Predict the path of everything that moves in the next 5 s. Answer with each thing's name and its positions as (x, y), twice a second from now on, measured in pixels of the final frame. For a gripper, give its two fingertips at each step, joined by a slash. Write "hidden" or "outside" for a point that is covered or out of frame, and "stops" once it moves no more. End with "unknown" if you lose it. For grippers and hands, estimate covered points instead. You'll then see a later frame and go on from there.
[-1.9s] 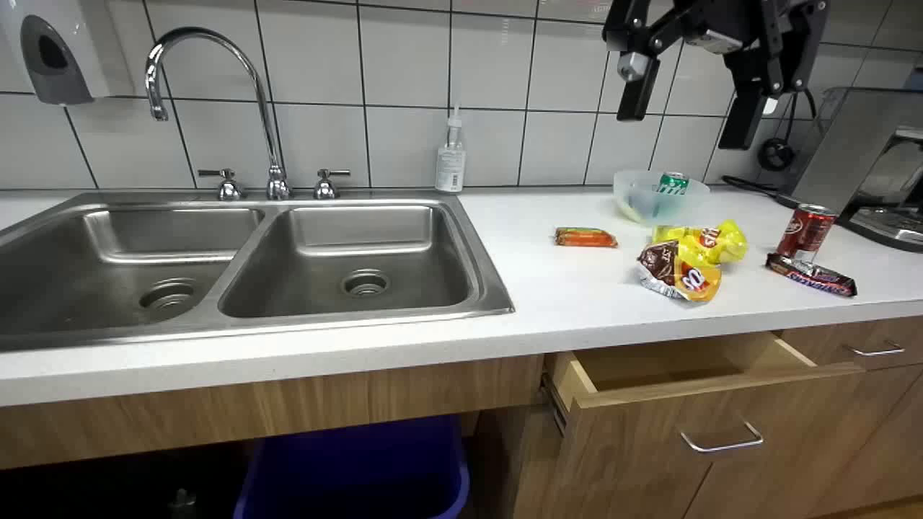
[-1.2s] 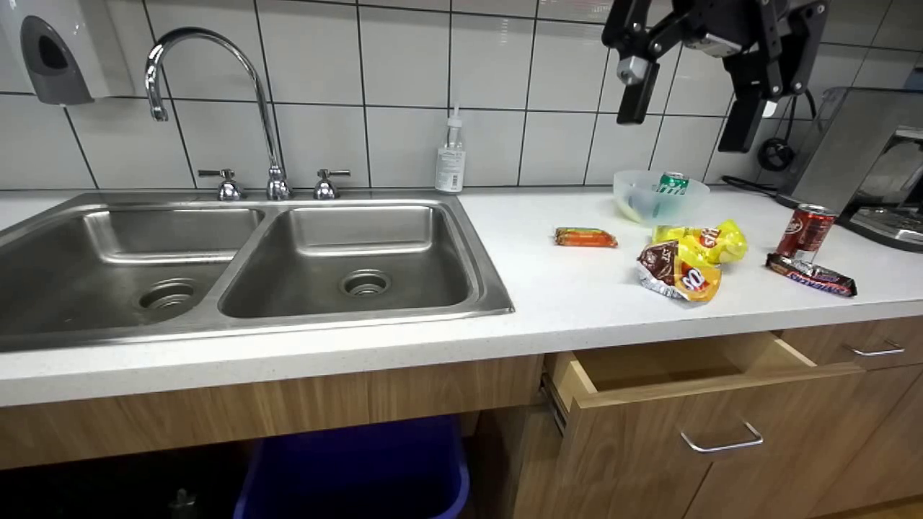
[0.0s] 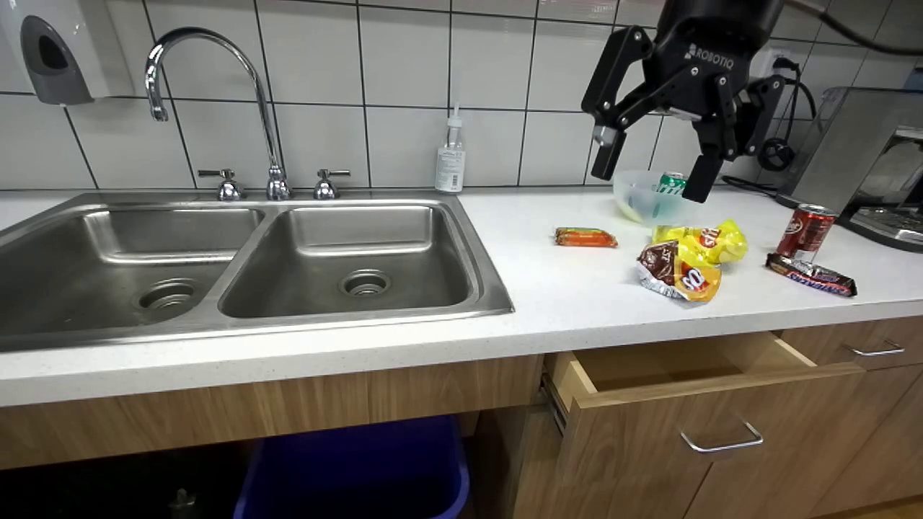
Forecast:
gripper: (685, 197)/(603, 178) (682, 214)/(604, 200) (692, 223)/(620, 217) (691, 237)/(623, 235) (696, 249)/(631, 248) (704, 264)/(640, 264) (704, 283)/(642, 284) (708, 301)/(648, 306) (714, 314)/(655, 321) (719, 333)/(660, 340) (716, 350)/(657, 356)

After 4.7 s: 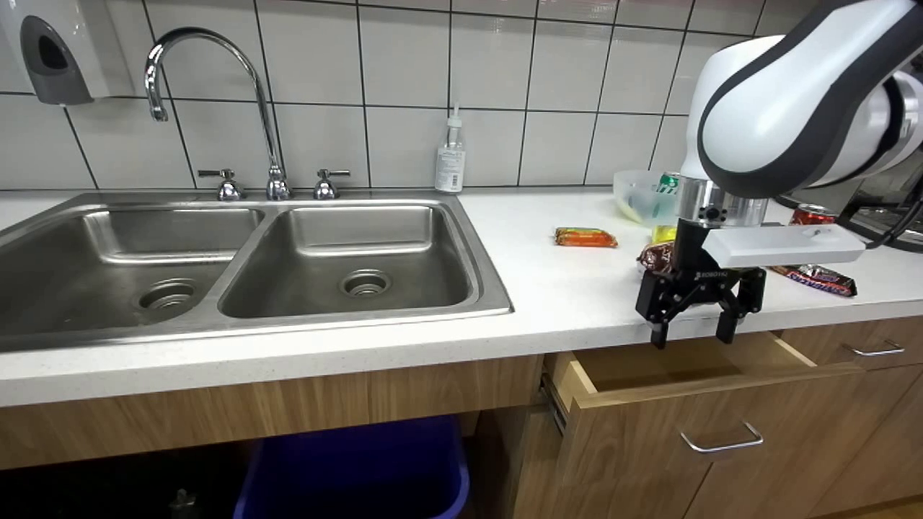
wooden drawer with metal handle: (692, 404) (692, 404) (692, 404) (692, 404) (692, 404) (694, 406) (704, 414) (714, 424) (724, 431) (731, 437) (731, 437)
gripper: (719, 339)/(660, 347) (714, 353)/(655, 359) (719, 361)/(659, 364) (725, 372)/(665, 374) (725, 376)/(665, 379) (731, 377)/(668, 380) (747, 391)/(680, 393) (768, 408)/(697, 410) (808, 438)/(728, 440) (829, 448)/(741, 449) (823, 424)/(731, 418)

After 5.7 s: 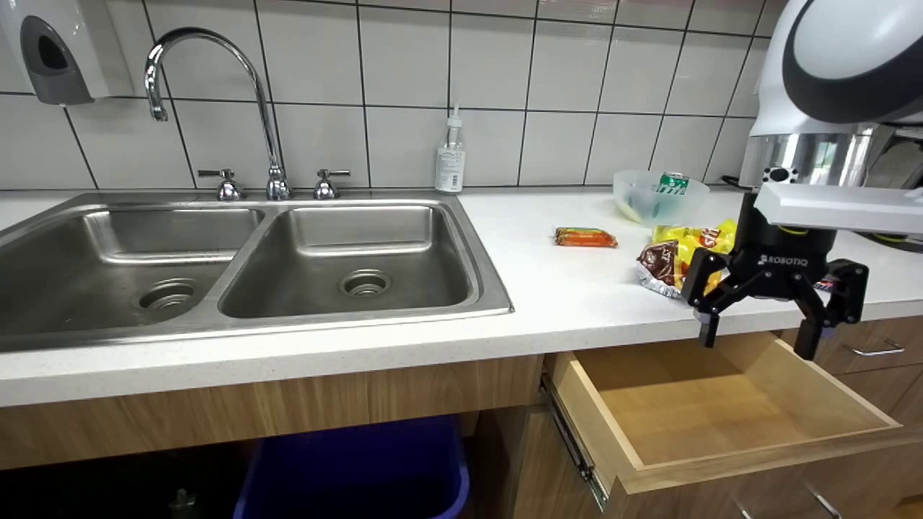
gripper: (797, 354)/(709, 345) (760, 296)/(684, 289) (734, 269)/(670, 266) (723, 259)/(670, 262) (711, 257)/(665, 263) (699, 256)/(658, 264) (698, 256)/(658, 264) (690, 264)/(666, 269) (680, 270)/(679, 270) (675, 268)/(675, 268) (676, 254)/(675, 254)

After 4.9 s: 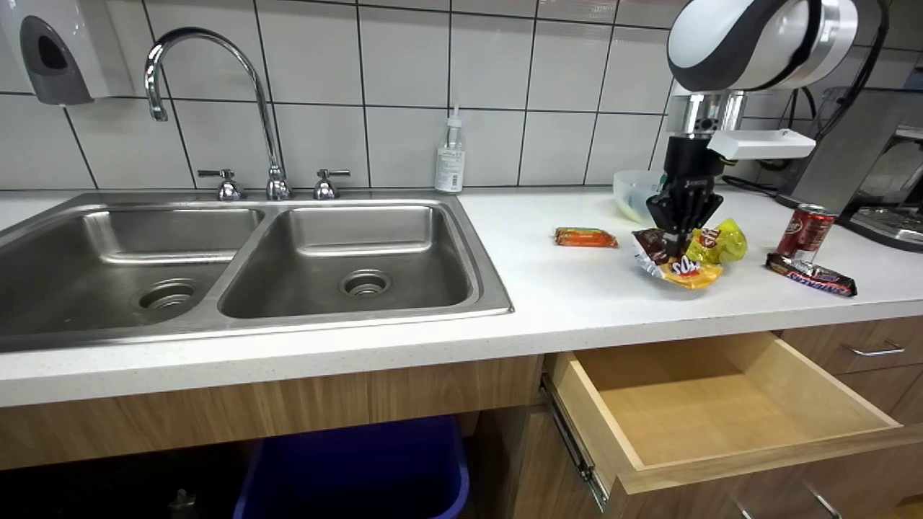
brown and orange chip bag: (675, 259) (694, 259) (721, 295) (746, 335) (757, 366) (757, 384) (760, 398) (750, 400) (725, 413) (696, 429) (692, 431)
gripper: (674, 256)/(674, 256) (693, 253)/(693, 253) (722, 286)/(721, 286) (743, 327)/(742, 327) (752, 355)/(751, 355) (752, 373)/(752, 373) (755, 386)/(755, 386) (748, 390)/(747, 390) (730, 386)/(729, 386) (723, 384)/(717, 385) (746, 366)/(701, 371)

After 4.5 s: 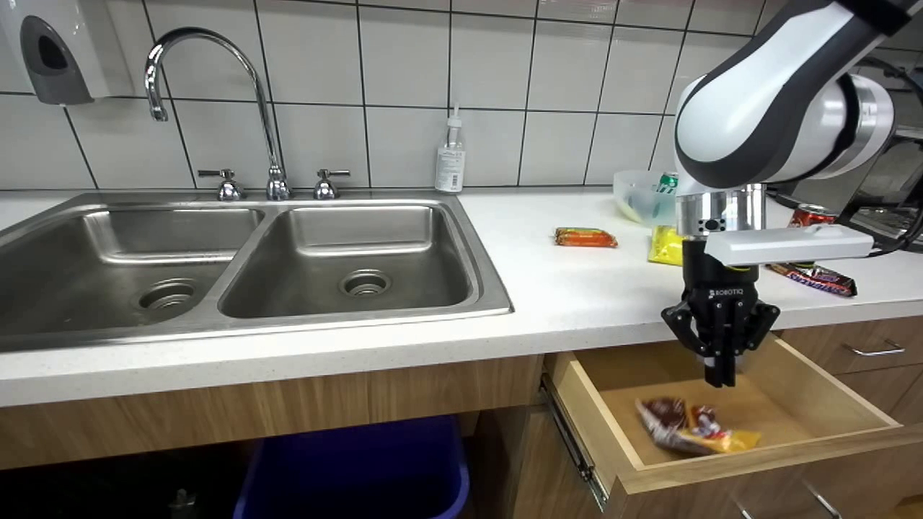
gripper: (724, 384)/(715, 385) (748, 364)/(701, 369) (776, 320)/(711, 331) (765, 297)/(700, 306) (743, 274)/(676, 277) (717, 258)/(651, 258) (704, 247)/(642, 244) (696, 241)/(637, 235) (704, 238)/(647, 228) (717, 239)/(661, 227) (715, 241)/(663, 227)

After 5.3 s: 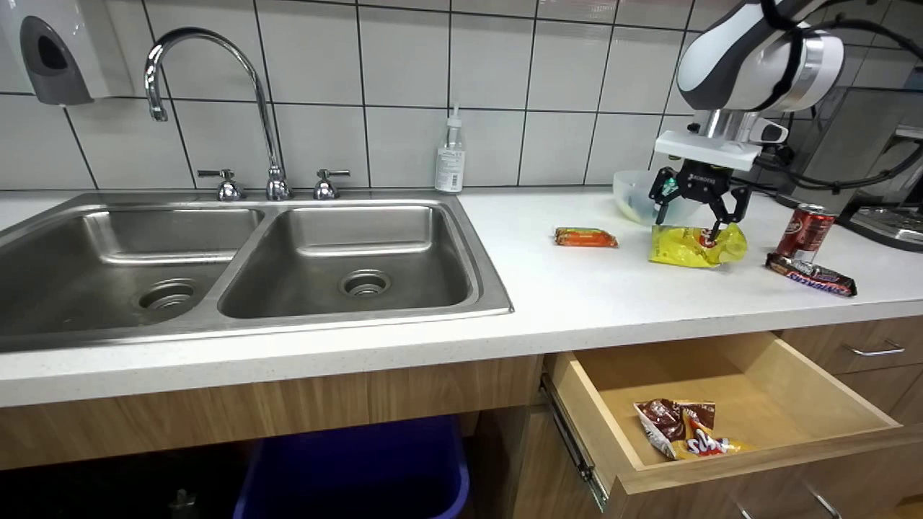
yellow chip bag: (698, 245) (697, 245) (694, 244) (689, 242) (681, 239) (676, 236) (673, 228) (685, 229) (713, 247) (748, 270) (777, 302)
gripper: (712, 240)/(662, 225) (708, 240)/(661, 225) (706, 236)/(659, 221) (692, 236)/(668, 228) (678, 232)/(678, 231) (671, 228)/(670, 228) (669, 218)/(668, 218) (682, 218)/(681, 218) (710, 237)/(710, 237) (746, 256)/(745, 256) (775, 293)/(774, 292)

